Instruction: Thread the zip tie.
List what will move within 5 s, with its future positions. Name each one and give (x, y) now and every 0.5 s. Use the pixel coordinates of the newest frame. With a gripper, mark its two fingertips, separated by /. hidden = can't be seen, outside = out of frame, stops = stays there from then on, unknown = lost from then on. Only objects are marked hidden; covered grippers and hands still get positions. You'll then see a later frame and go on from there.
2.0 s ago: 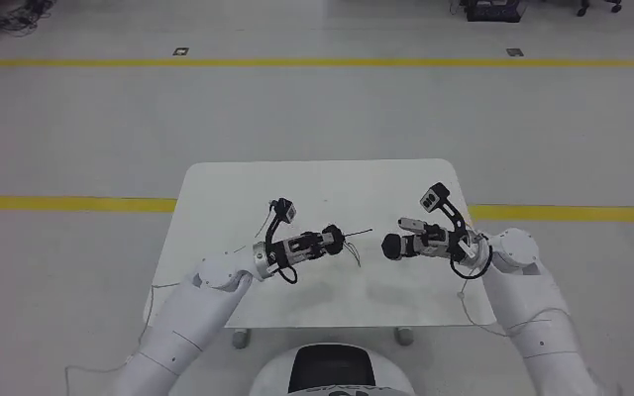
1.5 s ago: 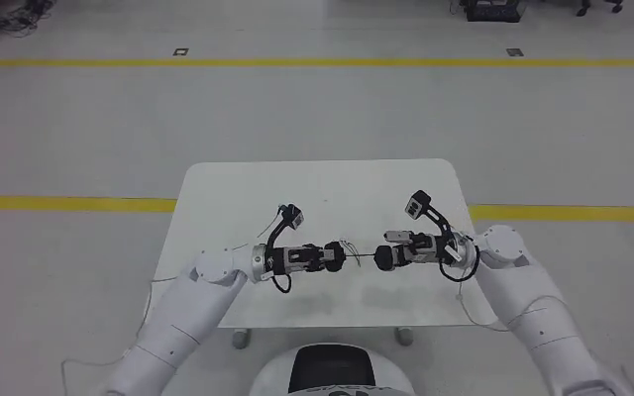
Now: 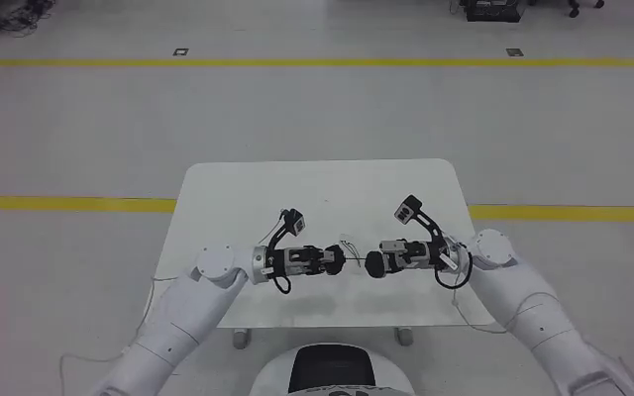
robot's left gripper: (344, 258)/(344, 257) (343, 256)/(343, 255) (340, 252)/(340, 252) (340, 253)/(340, 253) (342, 257)/(342, 257) (342, 257)/(342, 257) (342, 258)/(342, 257) (340, 264)/(342, 247) (337, 269)/(339, 242) (342, 269)/(347, 240) (344, 267)/(350, 238)
robot's right gripper: (382, 246)/(366, 268) (390, 234)/(367, 264) (374, 245)/(366, 258) (371, 251)/(369, 257) (371, 253)/(369, 257) (369, 256)/(368, 259) (369, 258)/(369, 259) (369, 257)/(369, 257) (366, 255)/(366, 256) (367, 256)/(366, 257) (361, 256)/(361, 257)

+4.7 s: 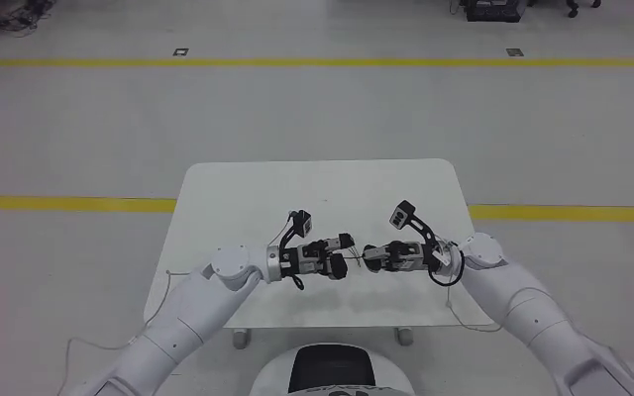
robot's left gripper: (344, 268)/(349, 239) (344, 268)/(348, 238) (345, 270)/(349, 240) (346, 271)/(350, 241) (345, 269)/(348, 239) (347, 267)/(351, 241) (349, 268)/(352, 244) (351, 268)/(354, 246) (352, 267)/(355, 249) (355, 264)/(357, 258) (356, 264)/(357, 260)

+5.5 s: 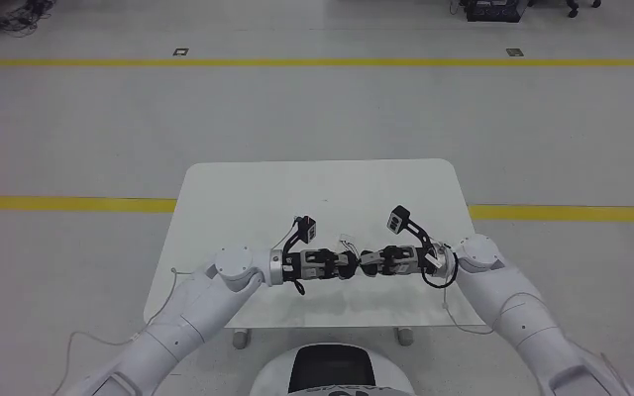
black zip tie: (344, 262) (344, 262) (344, 262) (343, 262) (341, 262) (337, 261) (324, 253) (310, 246) (308, 246) (308, 247) (305, 254)
robot's left gripper: (356, 262)/(357, 262) (357, 263)/(357, 262) (357, 262)/(357, 261) (356, 262)/(357, 261) (356, 263)/(356, 263) (351, 261)/(351, 260) (334, 246)/(334, 245) (321, 241)/(321, 241) (319, 241)/(319, 241) (318, 243)/(319, 242) (316, 250)/(316, 250)
robot's right gripper: (359, 262)/(358, 263) (358, 263)/(358, 263) (358, 264)/(358, 264) (357, 264)/(357, 264) (357, 262)/(357, 266) (374, 242)/(364, 272) (374, 242)/(364, 273) (361, 236)/(364, 260) (343, 244)/(374, 249) (345, 240)/(384, 238) (337, 243)/(379, 235)

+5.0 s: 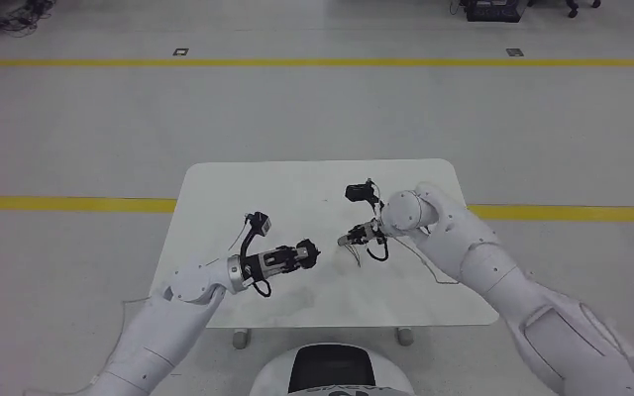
robot's right gripper: (337, 243)/(379, 235) (333, 258)/(373, 239) (332, 261)/(371, 240) (330, 263)/(366, 239) (329, 263)/(364, 240) (345, 253)/(351, 249) (350, 258)/(355, 255) stops

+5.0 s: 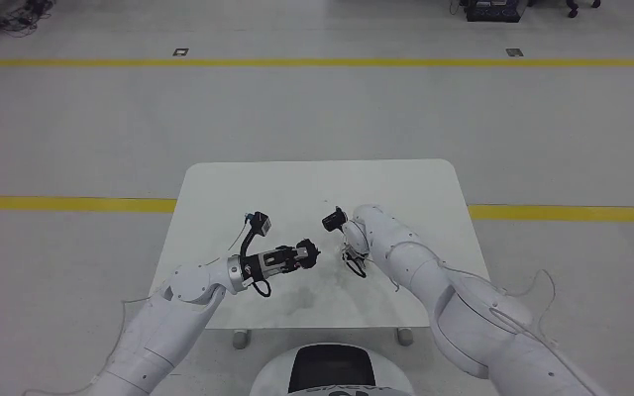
black zip tie: (305, 254) (305, 254) (305, 254) (305, 254) (305, 254) (305, 254) (305, 254) (314, 259) (323, 264) stops
black zip tie: (352, 251) (350, 252) (346, 248) (348, 243) (350, 238) (349, 231) (348, 230) (348, 232) (349, 234) (346, 239) (344, 241)
robot's left gripper: (316, 250)/(316, 250) (316, 250)/(316, 250) (316, 250)/(316, 250) (316, 250)/(316, 250) (316, 250)/(316, 250) (316, 250)/(316, 250) (316, 250)/(316, 250) (331, 264)/(331, 264) stops
robot's right gripper: (354, 257)/(358, 254) (354, 254)/(354, 254) (347, 249)/(347, 249) (350, 239)/(350, 239) (353, 241)/(353, 241) (349, 231)/(350, 231) (349, 230)/(349, 229) (348, 234)/(348, 234) (348, 235)/(348, 235) (347, 239)/(347, 239) (343, 243)/(343, 243)

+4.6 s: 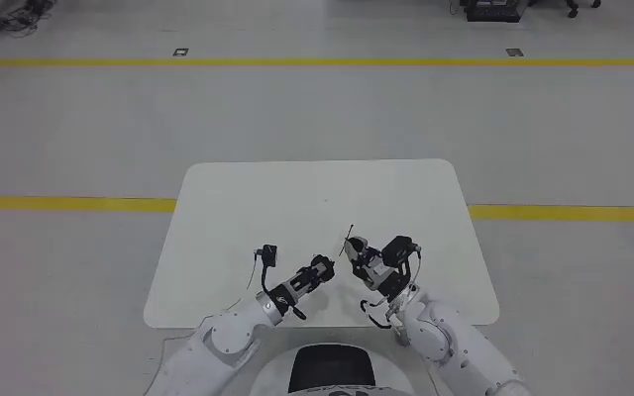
black zip tie: (346, 241) (344, 242) (342, 244) (341, 246) (340, 246) (338, 246) stops
robot's right gripper: (345, 242)/(345, 241) (343, 243)/(343, 243) (341, 246)/(341, 245) (340, 246)/(341, 245) (338, 246)/(339, 245) (338, 246)/(338, 246) (333, 249)/(334, 249) stops

